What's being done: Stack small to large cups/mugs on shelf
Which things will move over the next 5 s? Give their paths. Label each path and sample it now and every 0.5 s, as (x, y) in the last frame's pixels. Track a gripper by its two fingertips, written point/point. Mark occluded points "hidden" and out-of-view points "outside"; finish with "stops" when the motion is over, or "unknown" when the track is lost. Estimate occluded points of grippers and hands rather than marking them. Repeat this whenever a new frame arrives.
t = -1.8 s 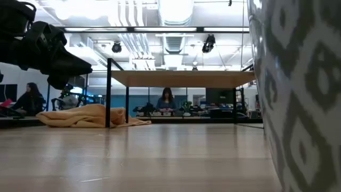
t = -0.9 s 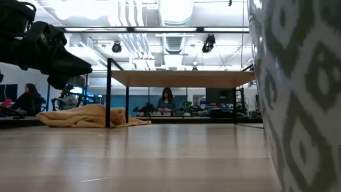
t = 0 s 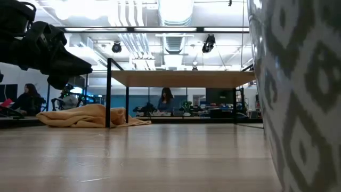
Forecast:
robot's left gripper: (91, 73)/(91, 70) (95, 32)/(94, 26) (92, 22)/(91, 17) (69, 23)/(68, 20) (9, 32)/(8, 29) outside outside outside outside outside outside
robot's right gripper: (262, 67)/(262, 69) (261, 57)/(261, 60) (261, 54)/(261, 57) (261, 47)/(260, 52) (261, 44)/(260, 49) (261, 46)/(260, 50) (261, 46)/(260, 51) (261, 49)/(260, 53) (261, 53)/(261, 58) stops

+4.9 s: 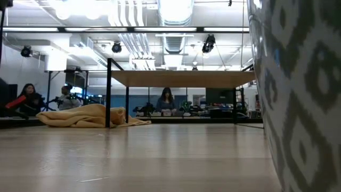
green glazed mug: hidden hidden (1, 28) (59, 26) (117, 36) (137, 47) (141, 51) stops
robot's left gripper: outside outside outside (79, 17)/(79, 17) (128, 24)/(127, 24) (141, 37)/(141, 37) (140, 40)/(140, 40) (140, 42)/(140, 42) (139, 44)/(139, 43) (139, 43)/(139, 42) (142, 45)/(142, 45)

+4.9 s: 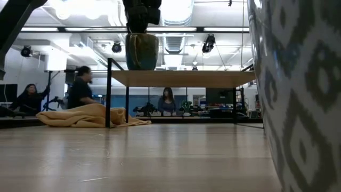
robot's left gripper: (143, 44)/(143, 43) (143, 46)/(143, 46) (141, 43)/(141, 41) (141, 8)/(142, 2) outside outside outside (97, 1)/outside (94, 11)/outside (100, 30)/(98, 21) outside
robot's right gripper: (261, 57)/(261, 62) (261, 57)/(261, 62) (261, 59)/(261, 64) (261, 59)/(261, 63) (261, 52)/(261, 57) outside/(271, 7) outside outside outside outside outside

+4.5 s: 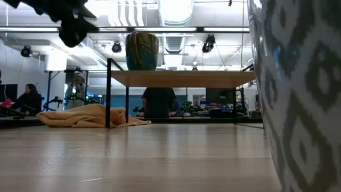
robot's left gripper: (100, 32)/(98, 22) outside (117, 5)/outside (115, 12)/(115, 11) (125, 23)/(125, 23) (131, 27)/(131, 27) (117, 21)/(117, 21) outside outside outside (58, 20)/(58, 20)

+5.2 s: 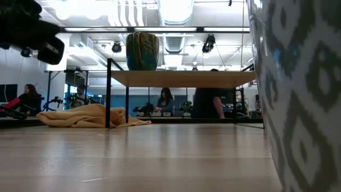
robot's left gripper: (56, 30)/(56, 30) (51, 57)/(51, 57) (52, 59)/(52, 59) (61, 61)/(61, 61) stops
robot's right gripper: outside outside outside outside outside outside outside outside outside outside outside/(238, 5)

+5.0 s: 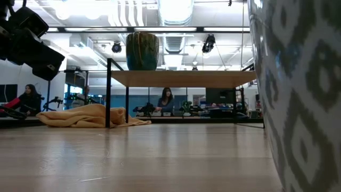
white mug with gray diamond pattern: (304, 92) (304, 92) (302, 90) (293, 79) (283, 69) (253, 51) (209, 33) (195, 35) (191, 49) (190, 53) (191, 55)
robot's right gripper: outside/(238, 5) (278, 8)/(255, 28) (284, 43)/(261, 55) (276, 67)/(260, 72) (252, 68)/(251, 69) (238, 39)/(238, 39) (205, 24)/(205, 24) (203, 30)/(203, 30) (198, 42)/(198, 42) (199, 46)/(199, 47) (199, 47)/(199, 47)

